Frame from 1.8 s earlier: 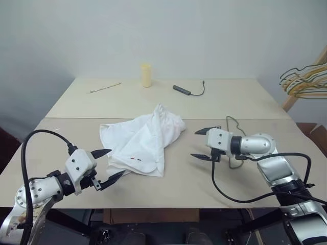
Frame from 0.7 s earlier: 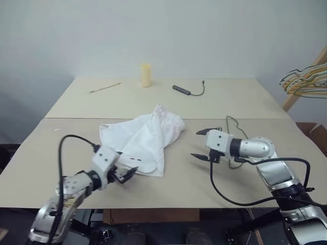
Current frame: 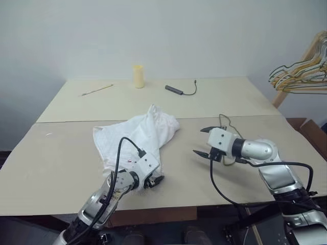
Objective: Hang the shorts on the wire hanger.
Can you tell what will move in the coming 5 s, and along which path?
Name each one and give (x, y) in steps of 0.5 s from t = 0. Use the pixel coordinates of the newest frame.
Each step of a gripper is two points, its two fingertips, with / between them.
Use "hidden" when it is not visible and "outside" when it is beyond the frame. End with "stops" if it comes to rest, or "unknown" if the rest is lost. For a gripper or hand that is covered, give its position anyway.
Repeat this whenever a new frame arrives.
white shorts: (136, 142) (133, 140) (129, 146) (125, 152) (123, 154) (120, 155) (126, 156) (135, 157) (132, 162) (127, 163) (124, 164)
green wire hanger: (232, 139) (230, 138) (230, 138) (229, 137) (225, 136) (222, 135) (218, 134) stops
left gripper: (158, 170)/(165, 177) (136, 166)/(140, 170) (128, 182)/(130, 186) (130, 198)/(133, 202) (134, 201)/(136, 206) (135, 202)/(138, 207) (135, 199)/(137, 204) (132, 196)/(134, 201) (118, 206)/(119, 211) (99, 207)/(101, 211) (93, 205)/(95, 210)
right gripper: (200, 131)/(193, 150) (200, 129)/(193, 149) (186, 122)/(183, 143) (157, 125)/(164, 143) (139, 135)/(149, 146) (138, 143)/(142, 147) (158, 156)/(160, 158) (182, 172)/(184, 174) (170, 189)/(172, 192) (156, 196)/(157, 199) (144, 195)/(147, 202)

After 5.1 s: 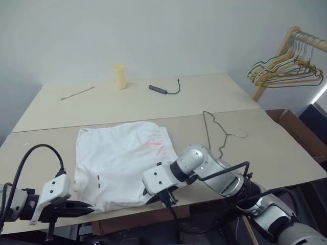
white shorts: (123, 165) (125, 173) (118, 176) (111, 180) (107, 181) (107, 182) (108, 181) stops
green wire hanger: (216, 135) (218, 135) (210, 132) (201, 130) (197, 129) (195, 128) (182, 103) (160, 77) (145, 80) (141, 87) (140, 91)
left gripper: (92, 206)/(95, 210) (91, 168)/(88, 199) (109, 163)/(109, 193) (127, 158)/(129, 187) (134, 156)/(138, 183) (135, 154)/(140, 180) (137, 132)/(142, 137) (137, 101)/(140, 100) (139, 91)/(142, 90) (139, 95)/(142, 94) (138, 100)/(141, 99)
right gripper: (143, 194)/(146, 204) (154, 162)/(161, 186) (170, 151)/(178, 168) (187, 141)/(196, 150) (195, 138)/(202, 142) (197, 140)/(201, 142) (185, 121)/(188, 121) (167, 110)/(170, 109) (158, 116)/(160, 114) (156, 120)/(160, 117) (154, 125)/(162, 118)

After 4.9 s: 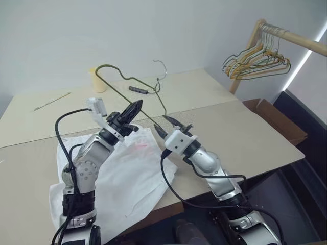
white shorts: (109, 181) (111, 181) (113, 180) (114, 180) (113, 180) (113, 180) (114, 180) stops
green wire hanger: (142, 92) (133, 88) (125, 83) (121, 81) (127, 75) (163, 102) (187, 133) (186, 141) (186, 148) (178, 145) (171, 143)
left gripper: (141, 101)/(143, 100) (129, 96)/(132, 96) (118, 92)/(120, 92) (112, 89)/(114, 90) (125, 103)/(127, 109) (128, 133)/(131, 149) (122, 152)/(126, 175) (122, 156)/(125, 180) (121, 160)/(124, 184) stops
right gripper: (154, 124)/(162, 115) (154, 131)/(160, 129) (155, 137)/(158, 142) (154, 143)/(154, 148) (154, 139)/(153, 141) (184, 152)/(183, 154) (209, 170)/(209, 172) (212, 174)/(212, 176) (215, 177)/(215, 179) (207, 173)/(207, 175) (199, 170)/(199, 172)

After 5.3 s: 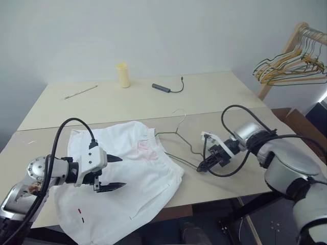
white shorts: (117, 180) (120, 173) (115, 170) (105, 176) (104, 177) (103, 179) (100, 179) (97, 179) (97, 178) (104, 173) (117, 171)
green wire hanger: (169, 142) (166, 125) (157, 116) (146, 121) (142, 124) (138, 125) (134, 121) (130, 117) (129, 116) (128, 116) (128, 124)
left gripper: (123, 160)/(127, 184) (124, 161)/(128, 185) (106, 95)/(117, 120) (119, 98)/(119, 120) (118, 106)/(118, 122) (115, 112)/(118, 122) (111, 113)/(114, 119) (108, 111)/(111, 117) (106, 111)/(110, 117) (104, 111)/(107, 117) (103, 118)/(106, 124)
right gripper: (197, 168)/(197, 170) (188, 154)/(188, 156) (182, 146)/(182, 149) (177, 142)/(176, 144) (178, 139)/(176, 144) (180, 133)/(177, 144) (186, 131)/(180, 144) (170, 155)/(163, 162) (156, 159)/(154, 161) (165, 152)/(164, 153) (177, 140)/(175, 141)

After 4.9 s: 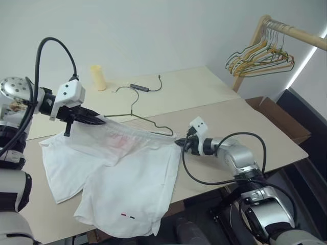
white shorts: (116, 171) (121, 168) (125, 162) (129, 160) (130, 161) (132, 162) (140, 161) (158, 154) (178, 147) (217, 133) (256, 122)
green wire hanger: (128, 123) (129, 126) (132, 126) (136, 126) (139, 125) (141, 126) (151, 124) (174, 116) (205, 107) (254, 97) (293, 83)
left gripper: (103, 117)/(106, 123) (103, 119)/(106, 125) (106, 119)/(110, 125) (110, 119)/(113, 125) (113, 119)/(116, 125) (114, 120)/(117, 126) (117, 114)/(120, 124) (119, 97)/(124, 113) (122, 80)/(127, 102) (127, 75)/(136, 95) (133, 73)/(143, 93)
right gripper: (176, 140)/(174, 142) (178, 131)/(176, 132) (172, 117)/(171, 119) (165, 114)/(163, 120) (167, 116)/(165, 128) (168, 122)/(165, 131) (173, 125)/(170, 129) (191, 123)/(191, 126) (215, 121)/(217, 124) (255, 106)/(257, 108) (293, 87)/(295, 89)

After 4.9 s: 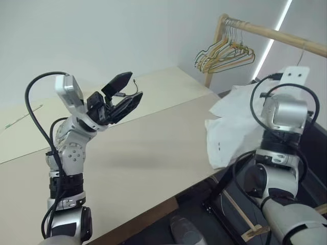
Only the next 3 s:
white shorts: (250, 124) (279, 117) (281, 118) (282, 118) (281, 120) (280, 122) (300, 142)
green wire hanger: (293, 83) hidden hidden hidden hidden (325, 91) hidden
left gripper: (132, 72)/(143, 92) (134, 75)/(145, 95) (133, 77)/(144, 99) (133, 77)/(143, 99) (135, 78)/(143, 100) (123, 99)/(135, 116) (111, 133)/(127, 147)
right gripper: (286, 89)/(289, 90) (319, 81)/(322, 83) outside outside (313, 54)/(326, 53) (232, 72)/(257, 67) (179, 110)/(179, 125)

